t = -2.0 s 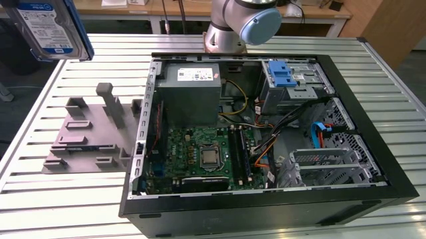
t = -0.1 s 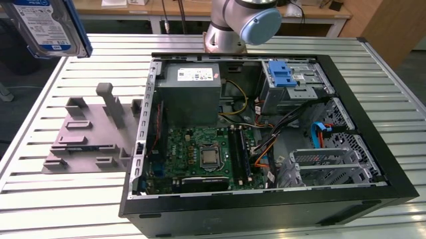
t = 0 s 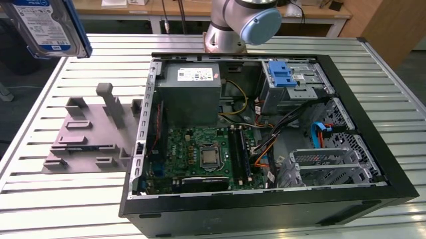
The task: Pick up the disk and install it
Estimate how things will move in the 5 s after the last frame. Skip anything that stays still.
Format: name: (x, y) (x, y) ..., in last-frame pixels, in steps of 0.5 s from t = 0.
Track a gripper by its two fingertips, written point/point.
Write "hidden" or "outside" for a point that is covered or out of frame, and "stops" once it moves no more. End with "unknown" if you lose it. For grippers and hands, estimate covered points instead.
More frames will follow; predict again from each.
hard disk in blue caddy: (44, 17) (44, 20) (48, 21) (53, 23) (54, 25) (56, 27) (59, 29) (65, 30) (71, 31) (77, 33) (83, 34)
gripper: outside/(11, 3) outside/(9, 5) outside/(14, 6) (27, 0)/(19, 8) (29, 3)/(21, 10) (30, 5)/(22, 13) (32, 7)/(24, 15) (38, 8)/(30, 16) (44, 9)/(37, 17) (51, 11)/(44, 19) (57, 12)/(50, 20)

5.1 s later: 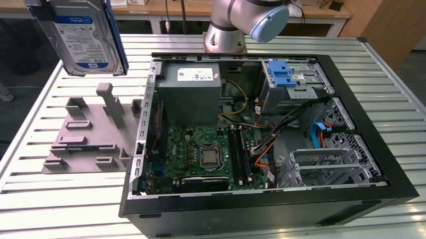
hard disk in blue caddy: (84, 35) (90, 35) (95, 37) (101, 38) (107, 39) (113, 40) (119, 42) (126, 43) (132, 45) (138, 46) (145, 47)
gripper: (59, 12)/(52, 21) (65, 14)/(58, 22) (70, 15)/(64, 23) (76, 16)/(70, 25) (83, 18)/(78, 26) (90, 19)/(84, 28) (96, 20)/(91, 30) (103, 22)/(98, 31) (109, 24)/(105, 33) (116, 25)/(112, 35) (122, 27)/(119, 36)

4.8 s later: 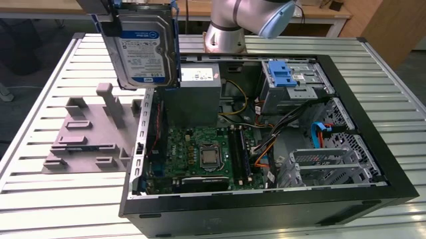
hard disk in blue caddy: (142, 46) (148, 48) (155, 49) (161, 51) (169, 52) (176, 53) (184, 54) (192, 56) (201, 57) (210, 58) (219, 59)
gripper: (120, 26)/(116, 36) (126, 27)/(123, 37) (133, 29)/(130, 38) (140, 30)/(138, 40) (148, 31)/(145, 41) (155, 32)/(153, 42) (164, 34)/(163, 44) (172, 35)/(171, 45) (180, 36)/(180, 47) (188, 37)/(188, 48) (197, 39)/(197, 49)

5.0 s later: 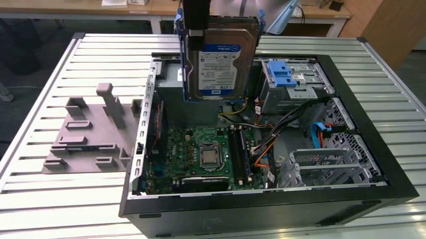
hard disk in blue caddy: (219, 59) (226, 60) (233, 60) (233, 60) (234, 60) (234, 60) (236, 60) (244, 60) (249, 63) (251, 69) (252, 74)
gripper: (197, 39)/(197, 49) (205, 40)/(206, 50) (210, 40)/(211, 50) (210, 40)/(211, 50) (211, 40)/(212, 50) (211, 40)/(212, 50) (213, 40)/(214, 50) (222, 40)/(223, 51) (226, 42)/(227, 52) (226, 47)/(229, 59) (228, 53)/(230, 65)

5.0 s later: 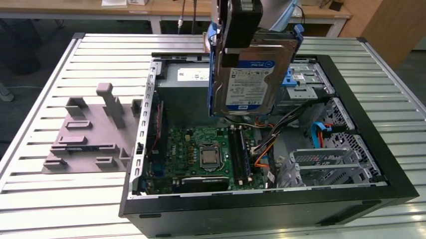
hard disk in blue caddy: (252, 74) (254, 82) (260, 86) (268, 89) (279, 90) (285, 95) (292, 100) (298, 104) (304, 108) (309, 112) (313, 114)
gripper: (228, 53)/(230, 65) (229, 60)/(231, 73) (231, 65)/(234, 78) (242, 66)/(245, 80) (253, 68)/(256, 82) (255, 75)/(259, 89) (261, 80)/(265, 95) (272, 83)/(277, 97) (278, 86)/(284, 102) (283, 90)/(289, 106) (288, 92)/(294, 108)

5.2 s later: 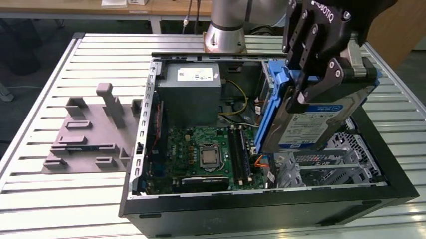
hard disk in blue caddy: (314, 114) (317, 117) (320, 119) (324, 121) (331, 121) (337, 121) (344, 121) (349, 121) (354, 122) (357, 123) (358, 123)
gripper: (288, 93)/(295, 109) (291, 97)/(298, 113) (295, 99)/(302, 115) (299, 101)/(306, 117) (307, 101)/(314, 117) (313, 101)/(320, 117) (321, 101)/(329, 117) (326, 102)/(334, 117) (332, 102)/(340, 118) (335, 103)/(343, 118) (336, 103)/(344, 119)

